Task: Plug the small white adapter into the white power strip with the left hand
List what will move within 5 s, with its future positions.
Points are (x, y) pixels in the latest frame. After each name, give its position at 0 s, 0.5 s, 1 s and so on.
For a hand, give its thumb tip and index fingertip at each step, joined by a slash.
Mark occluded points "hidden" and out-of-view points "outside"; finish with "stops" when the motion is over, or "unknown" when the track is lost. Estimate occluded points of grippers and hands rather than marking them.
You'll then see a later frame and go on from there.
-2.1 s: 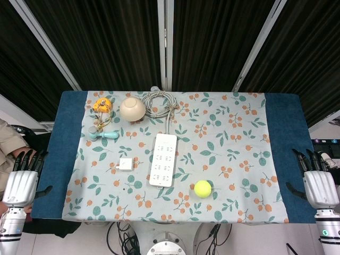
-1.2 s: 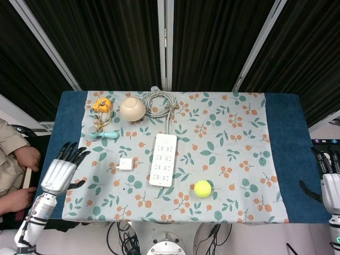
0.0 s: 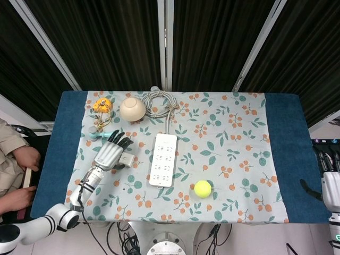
small white adapter: (126, 159) (126, 160) (127, 159) (127, 158) (127, 159) (127, 159) (128, 159) hidden (138, 155) (135, 155) (133, 157)
left robot hand: (124, 166)/(133, 142) (123, 173)/(131, 151) (124, 173)/(131, 154) (127, 171)/(132, 153) (127, 168)/(130, 151) (130, 167)/(133, 152) (131, 163)/(136, 152) (134, 162)/(139, 151) (142, 160)/(142, 149) (140, 158)/(139, 149) (138, 161)/(137, 152)
right robot hand: (301, 180)/(313, 148) (301, 181)/(312, 148) (301, 182)/(313, 149) (303, 182)/(316, 150) (304, 183)/(317, 150) (305, 184)/(318, 151) (307, 185)/(321, 152) (309, 186)/(324, 154) stops

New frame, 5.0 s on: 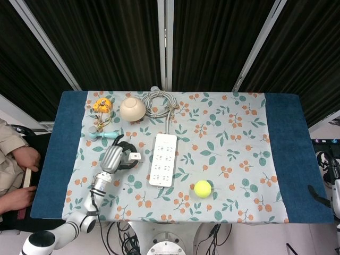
small white adapter: (133, 157) (131, 157) (129, 157) (129, 157) (129, 157) (129, 156) (130, 155) (145, 150) (159, 150) (163, 154) (163, 155)
left robot hand: (138, 161)/(137, 152) (135, 162)/(135, 152) (132, 163)/(133, 150) (130, 164)/(135, 148) (131, 165)/(137, 149) (131, 162)/(136, 148) (129, 160)/(133, 148) (146, 155)/(148, 143) (161, 156)/(163, 145) (165, 160)/(168, 149) (164, 160)/(167, 149)

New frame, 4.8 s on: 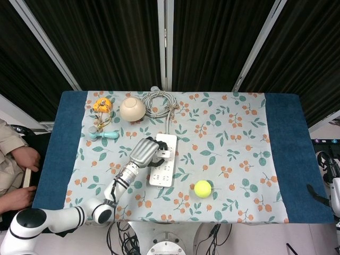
left robot hand: (164, 160)/(167, 149) (164, 159)/(167, 149) (164, 160)/(167, 150) (164, 160)/(166, 150) (161, 161)/(164, 150) (161, 161)/(168, 147) (163, 160)/(171, 149) (172, 161)/(177, 154) (176, 161)/(181, 155) (177, 160)/(181, 157) (176, 160)/(178, 158)

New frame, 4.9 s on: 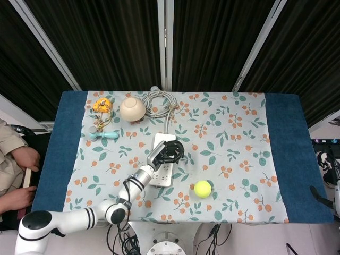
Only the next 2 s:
left robot hand: (176, 160)/(179, 158) (173, 159)/(176, 157) (172, 159)/(175, 157) (172, 153)/(175, 151) (147, 135)/(150, 131)

